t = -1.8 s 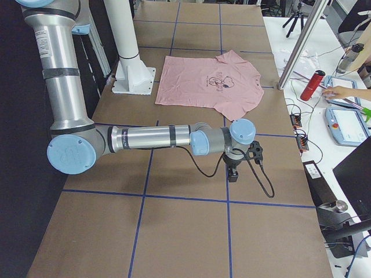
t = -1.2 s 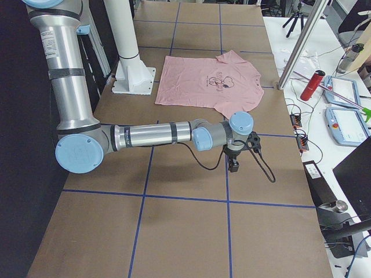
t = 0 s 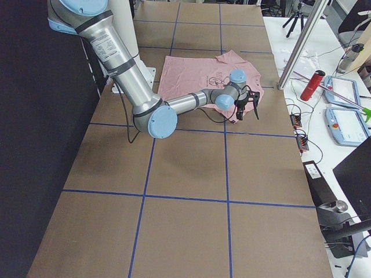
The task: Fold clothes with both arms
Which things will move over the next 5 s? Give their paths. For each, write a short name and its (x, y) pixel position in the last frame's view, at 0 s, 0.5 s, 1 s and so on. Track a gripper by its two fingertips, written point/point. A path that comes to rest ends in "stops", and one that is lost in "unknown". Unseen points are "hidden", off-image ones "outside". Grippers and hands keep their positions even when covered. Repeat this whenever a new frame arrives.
robot's left gripper: outside outside outside outside outside outside outside outside outside outside (221, 7)/(218, 9)
robot's right gripper: (243, 110)/(240, 120) (240, 117)/(237, 126) (238, 118)/(236, 124) (236, 118)/(234, 124) (236, 119)/(234, 125) (235, 121)/(234, 124) (234, 120)/(234, 120) (235, 101)/(235, 101) (239, 96)/(239, 96) (240, 93)/(239, 96) (236, 84)/(234, 95)

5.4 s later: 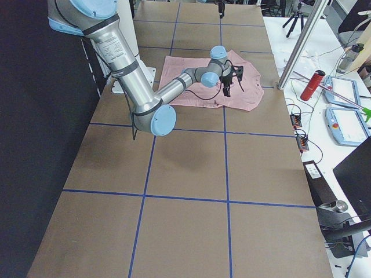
robot's left gripper: (222, 23)/(221, 26) (222, 30)/(223, 33) (231, 40)/(232, 45) (234, 48)/(234, 53) (232, 51)/(233, 55) (232, 51)/(232, 54) (231, 51)/(232, 54) (231, 53)/(231, 53) (230, 52)/(230, 52) (230, 62)/(230, 62) (235, 67)/(235, 67)
robot's right gripper: (227, 85)/(225, 97) (214, 76)/(213, 89) (213, 81)/(213, 94) (214, 81)/(214, 94) stops

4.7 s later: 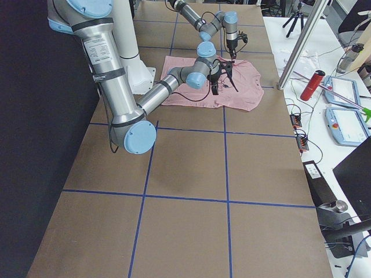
robot's left gripper: (232, 64)/(232, 64) (236, 68)/(236, 68) (235, 66)/(236, 68) (237, 51)/(239, 54) (254, 24)/(253, 26) (259, 11)/(257, 13) (255, 13)/(254, 16) (249, 16)/(249, 20) (245, 20)/(245, 23) stops
robot's right gripper: (217, 81)/(217, 94) (216, 81)/(216, 94) (216, 82)/(216, 95) (216, 82)/(217, 95) (217, 85)/(217, 98) (214, 82)/(215, 95) (204, 79)/(204, 91) (193, 76)/(189, 88) (177, 82)/(171, 92) (165, 94)/(158, 103) (160, 100)/(153, 107)

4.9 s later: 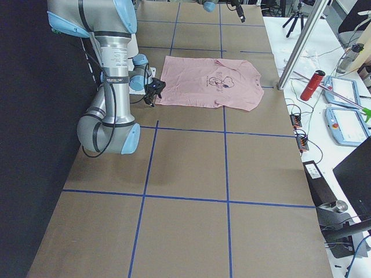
robot's left gripper: (243, 22)/(242, 24) (243, 22)/(243, 24) (242, 22)/(242, 23) (232, 25)/(232, 26) (214, 33)/(217, 33) (183, 49)/(187, 51) (167, 55)/(171, 59) (164, 56)/(168, 60) (166, 59)/(166, 59) (159, 57)/(159, 57) (156, 52)/(156, 52)
robot's right gripper: (161, 99)/(154, 107) (157, 102)/(153, 107) (157, 102)/(154, 105) (157, 103)/(157, 103) (160, 98)/(159, 99) (159, 95)/(159, 96) (159, 95)/(158, 96) (158, 95)/(158, 96) (158, 96)/(158, 96) (155, 96)/(155, 96) (155, 93)/(155, 93)

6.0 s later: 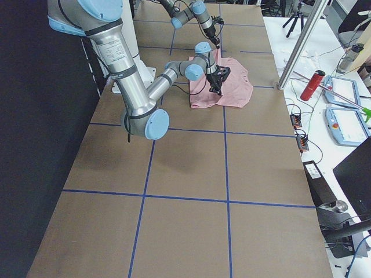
robot's left gripper: (213, 51)/(213, 51) (226, 46)/(226, 47) (230, 52)/(230, 53) (230, 55)/(230, 55) (231, 55)/(231, 55) (230, 55)/(231, 56) (231, 52)/(233, 53) stops
robot's right gripper: (214, 94)/(214, 94) (233, 98)/(233, 98) (238, 100)/(238, 100) (240, 102)/(240, 102) (242, 102)/(242, 102) (243, 100)/(241, 104) (241, 90)/(236, 100) (218, 88)/(211, 98) (205, 91)/(197, 101) (202, 97)/(194, 106) (202, 100)/(195, 107)

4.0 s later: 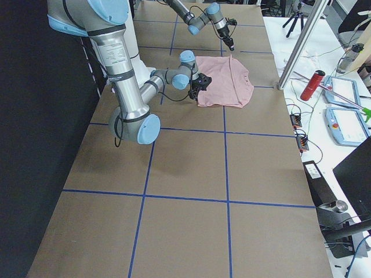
pink printed T-shirt: (223, 82) (223, 82) (223, 82) (223, 82) (223, 82) (221, 83) (212, 86) (202, 90) (191, 94) (184, 97) (184, 97)
robot's left gripper: (231, 52)/(232, 52) (230, 51)/(232, 52) (230, 51)/(232, 52) (231, 51)/(232, 52) (231, 51)/(232, 51) (231, 50)/(232, 51) (229, 47)/(231, 47) (223, 46)/(225, 45) (211, 51)/(215, 50) (191, 56)/(195, 57) (180, 64)/(184, 67)
robot's right gripper: (205, 91)/(197, 101) (202, 97)/(194, 106) (202, 100)/(196, 107) (202, 101)/(197, 107) (201, 103)/(198, 107) (199, 104)/(199, 105) (179, 103)/(179, 103) (150, 97)/(150, 97) (144, 98)/(141, 101) (173, 80)/(164, 89) (193, 76)/(185, 86)

